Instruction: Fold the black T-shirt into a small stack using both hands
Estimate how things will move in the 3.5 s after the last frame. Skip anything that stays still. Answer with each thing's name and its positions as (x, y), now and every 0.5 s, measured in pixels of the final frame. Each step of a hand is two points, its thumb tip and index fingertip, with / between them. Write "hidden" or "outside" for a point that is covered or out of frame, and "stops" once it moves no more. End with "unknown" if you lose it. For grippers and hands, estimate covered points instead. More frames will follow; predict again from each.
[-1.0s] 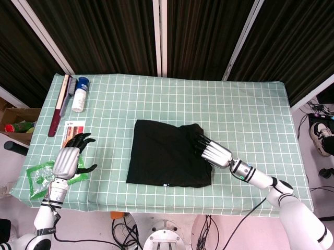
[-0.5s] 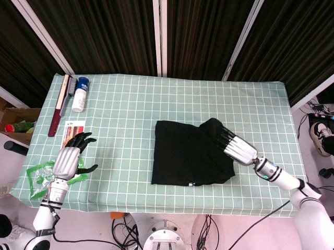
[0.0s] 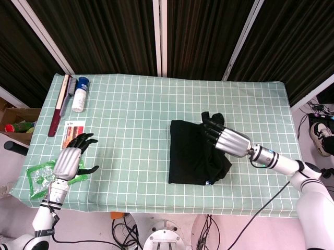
black T-shirt: (198, 151) (190, 155) (187, 156) stops
left robot hand: (99, 167)/(98, 141) (96, 168)/(95, 143) (95, 169)/(94, 144) (95, 170)/(94, 144) (95, 170)/(94, 144) (93, 169)/(91, 143) (92, 169)/(90, 143) (81, 168)/(79, 142)
right robot hand: (209, 140)/(205, 135) (177, 154)/(173, 151) (166, 158)/(154, 155) (181, 151)/(169, 142) (186, 149)/(174, 138) (184, 155)/(170, 143) (188, 177)/(173, 166) (200, 168)/(185, 154)

